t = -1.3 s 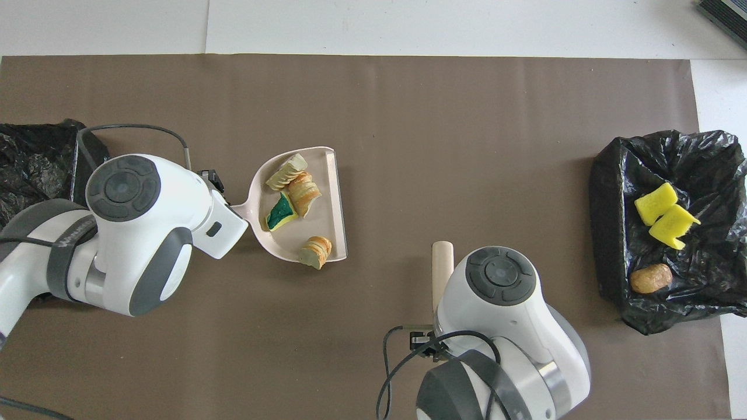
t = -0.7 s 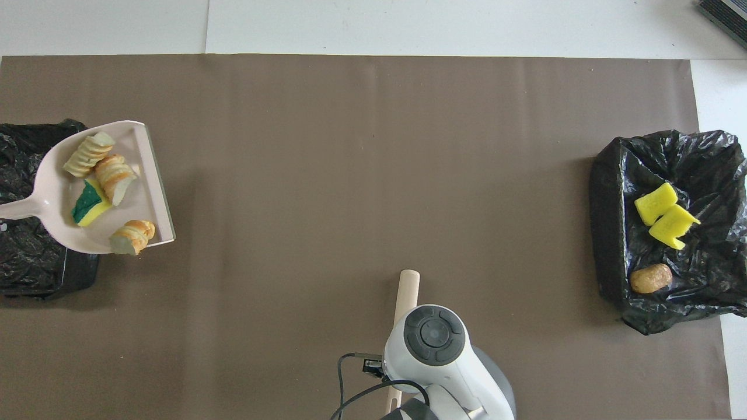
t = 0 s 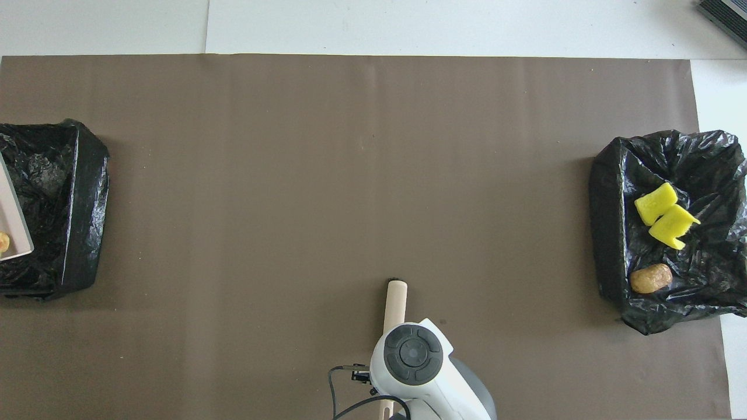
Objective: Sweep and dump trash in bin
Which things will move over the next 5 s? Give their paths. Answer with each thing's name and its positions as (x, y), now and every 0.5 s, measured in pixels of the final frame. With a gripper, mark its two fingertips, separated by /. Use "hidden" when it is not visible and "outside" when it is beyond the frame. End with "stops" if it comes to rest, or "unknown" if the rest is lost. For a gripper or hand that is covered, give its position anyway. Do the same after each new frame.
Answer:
beige dustpan: (0, 205) (0, 208) hidden hidden hidden (24, 189) (107, 165) (198, 148) (303, 149) (340, 143) (370, 150)
small croissant piece: (0, 244) hidden (22, 249) (43, 240) stops
robot's left gripper: outside outside outside outside outside outside outside (164, 202)/(148, 194) (305, 206)/(289, 203) (336, 193)/(321, 192) (379, 195)/(364, 195)
robot's right gripper: (400, 381)/(376, 379) (428, 306)/(380, 300) (494, 250)/(439, 241) (577, 230)/(514, 221) (715, 219)/(648, 213) outside/(689, 224) outside/(701, 230) outside/(680, 231) stops

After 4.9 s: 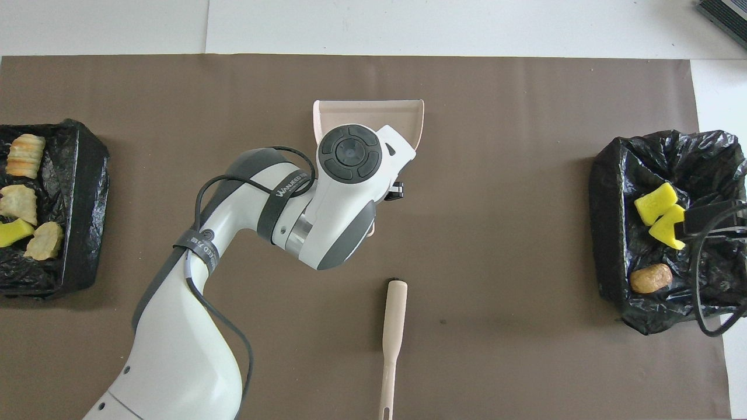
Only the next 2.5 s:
robot's left gripper: (375, 195)/(359, 195) (390, 198)/(376, 200) (390, 185)/(352, 188) (310, 170)/(260, 167) (149, 175)/(88, 162) (46, 191)/outside

